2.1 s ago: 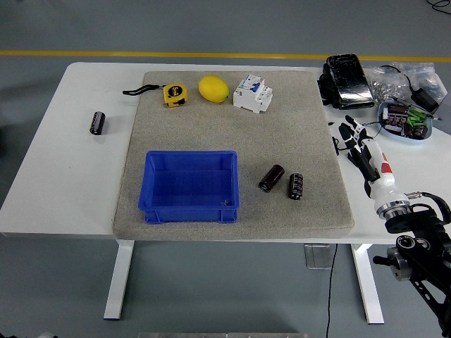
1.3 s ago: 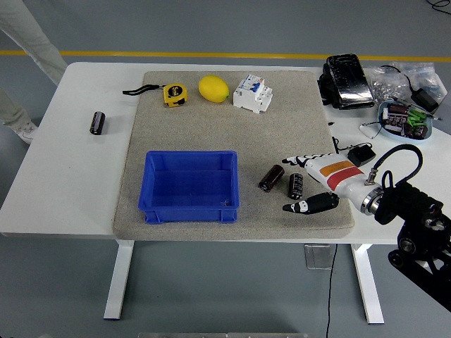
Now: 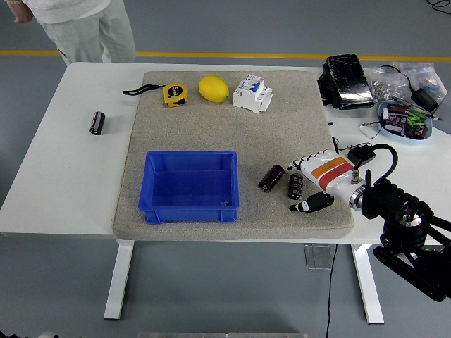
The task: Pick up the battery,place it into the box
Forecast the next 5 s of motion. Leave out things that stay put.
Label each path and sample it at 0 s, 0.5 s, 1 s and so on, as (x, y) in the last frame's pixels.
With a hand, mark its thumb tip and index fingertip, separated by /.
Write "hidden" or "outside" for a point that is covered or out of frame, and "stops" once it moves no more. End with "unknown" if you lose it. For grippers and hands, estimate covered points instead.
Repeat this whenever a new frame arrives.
black cylindrical battery: (296, 186) (297, 188) (298, 189) (298, 186) (298, 186) (301, 183) (304, 180) (305, 180) (297, 175) stops
white and black robot hand: (290, 208)/(288, 169) (289, 208)/(294, 174) (290, 204)/(296, 177) (292, 201)/(296, 174) (294, 202)/(295, 174) (304, 197)/(295, 172) (315, 189)/(295, 170) (315, 190)/(294, 170) (307, 182)/(286, 162) (298, 191)/(280, 164) (291, 189)/(273, 163)

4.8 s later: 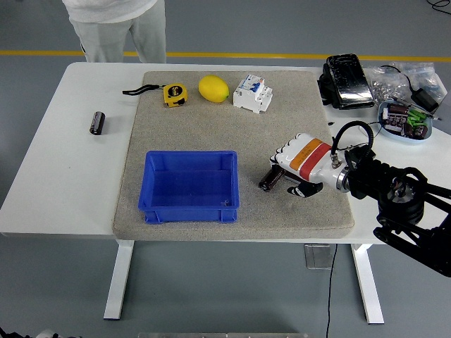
black cylindrical battery: (295, 176) (295, 176) (295, 177) (288, 186) (285, 190) (284, 190) (284, 192) (284, 192) (284, 192) (283, 192) (280, 189)
dark brown cylindrical battery: (271, 178) (271, 178) (271, 178) (271, 178) (270, 177) (268, 178) (252, 180) stops
white and black robot hand: (288, 190)/(272, 163) (296, 188)/(275, 163) (300, 190)/(272, 164) (309, 186)/(283, 161) (304, 194)/(281, 173) (299, 200)/(273, 178) (293, 202)/(268, 182) (293, 204)/(265, 184) (294, 204)/(267, 184) (294, 204)/(266, 184) (291, 201)/(263, 181)
human hand on the left: outside outside outside outside (128, 4)/(125, 8) (130, 32)/(127, 37) (133, 32)/(130, 37) (133, 32)/(131, 37) (131, 37)/(128, 42) (122, 43)/(120, 48) (113, 42)/(112, 47)
human hand on the right: outside (199, 8)/(207, 15) (283, 137)/(308, 138) (290, 169)/(307, 182) (290, 156)/(304, 168) (266, 166)/(285, 170) (240, 168)/(261, 173) (279, 165)/(292, 174) (295, 111)/(305, 118) (288, 58)/(293, 64) (265, 29)/(268, 37)

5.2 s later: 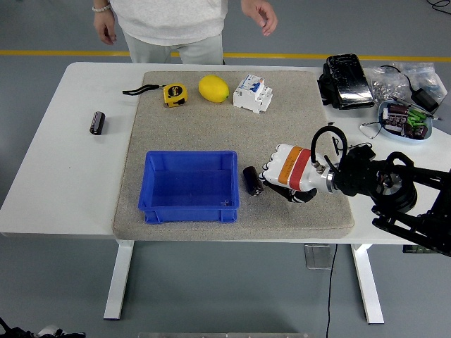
black cylindrical battery: (278, 187) (247, 170) (207, 183) (201, 195) (195, 199) stops
dark brown cylindrical battery: (253, 181) (253, 181) (280, 184) (284, 181) (285, 181) (285, 181) (285, 181) (285, 181) (285, 182) (285, 184) (279, 177)
white and black robot hand: (289, 199)/(261, 180) (259, 182)/(228, 161) (220, 192)/(185, 174) (215, 189)/(174, 169) (231, 183)/(190, 153) (259, 180)/(229, 143) (278, 189)/(257, 152) (283, 198)/(263, 164) (283, 199)/(268, 168) (291, 199)/(277, 169) (285, 194)/(269, 163)
human hand on the left: (113, 39)/(112, 44) (153, 27)/(151, 32) (165, 20)/(163, 24) (167, 21)/(165, 26) (157, 30)/(156, 35) (142, 35)/(142, 39) (134, 30)/(136, 34) outside outside outside (6, 8)/(2, 13)
human hand on the right: (262, 25)/(266, 35) (252, 130)/(265, 143) (262, 163)/(282, 173) (265, 139)/(284, 149) (267, 73)/(279, 80) (259, 32)/(264, 34) outside outside outside outside outside

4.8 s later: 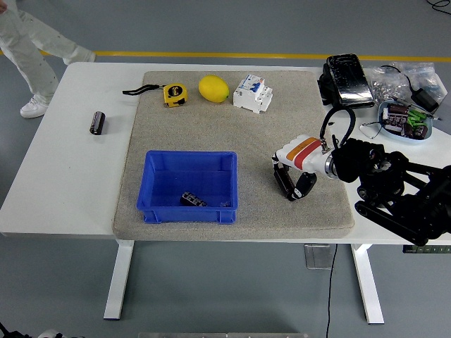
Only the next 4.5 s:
dark brown cylindrical battery: (285, 183) (270, 169) (237, 159) (213, 165) (212, 184) (206, 189) stops
white and black robot hand: (291, 199)/(276, 169) (276, 186)/(260, 154) (244, 177)/(225, 144) (222, 180)/(200, 144) (221, 175)/(191, 131) (233, 159)/(223, 108) (273, 137)/(254, 88) (323, 115)/(298, 98) (343, 111)/(323, 112) (343, 134)/(331, 117)

